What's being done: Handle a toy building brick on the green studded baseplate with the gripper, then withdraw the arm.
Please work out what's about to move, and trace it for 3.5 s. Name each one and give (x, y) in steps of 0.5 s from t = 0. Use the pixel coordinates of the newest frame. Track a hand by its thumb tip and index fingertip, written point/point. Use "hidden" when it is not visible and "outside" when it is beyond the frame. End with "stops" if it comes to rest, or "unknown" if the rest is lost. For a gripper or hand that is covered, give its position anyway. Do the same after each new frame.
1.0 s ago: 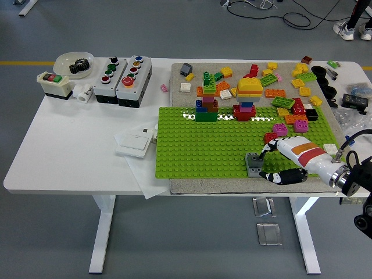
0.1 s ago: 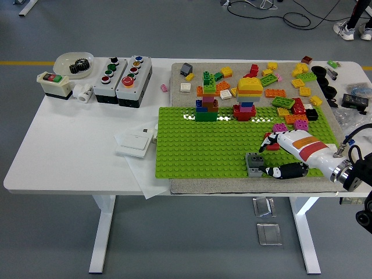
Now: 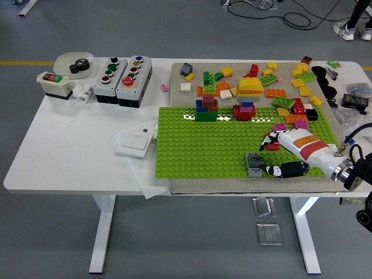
five-fingered robot hand: (260, 167)/(260, 150) (278, 129)/(279, 114) (313, 97)/(305, 80) (354, 71)/(330, 58) (363, 51)/(339, 56) (367, 50)/(343, 56) (364, 54)/(341, 61) (362, 59)/(340, 65)

